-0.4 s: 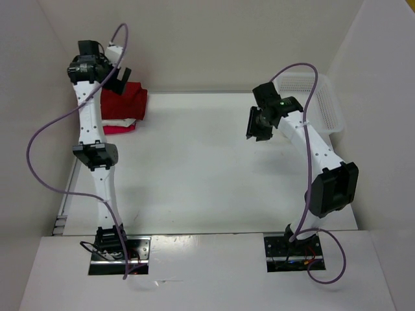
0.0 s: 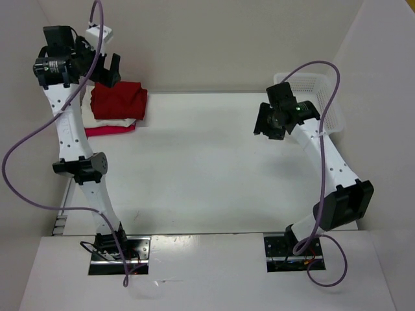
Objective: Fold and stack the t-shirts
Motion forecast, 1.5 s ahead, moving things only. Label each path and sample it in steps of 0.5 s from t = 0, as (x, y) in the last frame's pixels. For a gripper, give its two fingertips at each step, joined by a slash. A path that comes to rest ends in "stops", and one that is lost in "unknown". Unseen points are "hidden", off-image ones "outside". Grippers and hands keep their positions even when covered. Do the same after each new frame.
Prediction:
robot's left gripper: (98, 67)/(119, 77) (147, 142)/(159, 153) (175, 165)/(183, 183) (172, 163)/(181, 181)
robot's right gripper: (256, 133)/(269, 136) (263, 138)/(285, 145) stops

